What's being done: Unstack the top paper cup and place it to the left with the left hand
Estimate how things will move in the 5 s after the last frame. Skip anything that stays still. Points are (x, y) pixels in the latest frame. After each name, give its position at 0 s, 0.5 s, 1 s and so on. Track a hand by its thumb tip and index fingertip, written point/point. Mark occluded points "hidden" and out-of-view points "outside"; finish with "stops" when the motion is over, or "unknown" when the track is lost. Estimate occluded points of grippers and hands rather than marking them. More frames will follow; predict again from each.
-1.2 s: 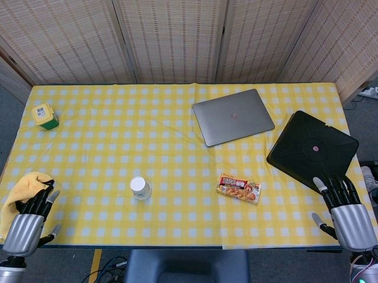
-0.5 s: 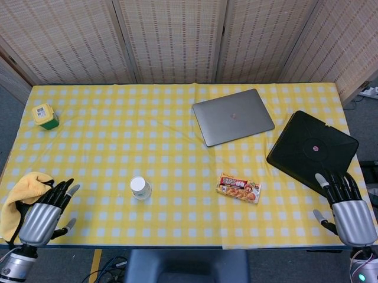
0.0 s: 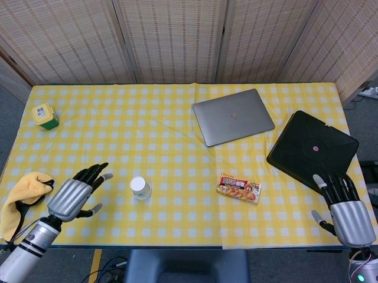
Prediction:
white paper cup: (140, 187) (140, 187) (140, 187) (140, 187) (140, 187) (140, 187) (140, 187) (138, 186) (129, 183) (113, 182) (111, 188)
left robot hand: (100, 205)/(112, 175) (117, 200)/(130, 172) (127, 199)/(140, 173) (132, 196)/(143, 173) (135, 195)/(146, 174) (132, 193)/(141, 176) (133, 193)/(141, 175) (131, 191)/(140, 174) (122, 189)/(129, 171) (107, 190)/(113, 171) (103, 194)/(109, 177)
right robot hand: (313, 211)/(315, 175) (313, 213)/(314, 177) (312, 215)/(313, 179) (312, 215)/(313, 179) (314, 215)/(314, 180) (313, 216)/(314, 180) (312, 216)/(313, 180) (312, 216)/(312, 180) (311, 216)/(311, 181) (309, 216)/(308, 181) (308, 216)/(307, 181)

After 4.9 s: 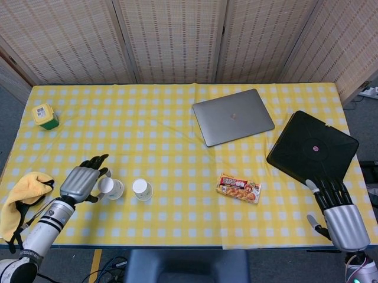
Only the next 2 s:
left robot hand: (103, 194)/(109, 176) (104, 195)/(109, 177) (104, 196)/(111, 173) (97, 200)/(104, 167) (65, 211)/(64, 174)

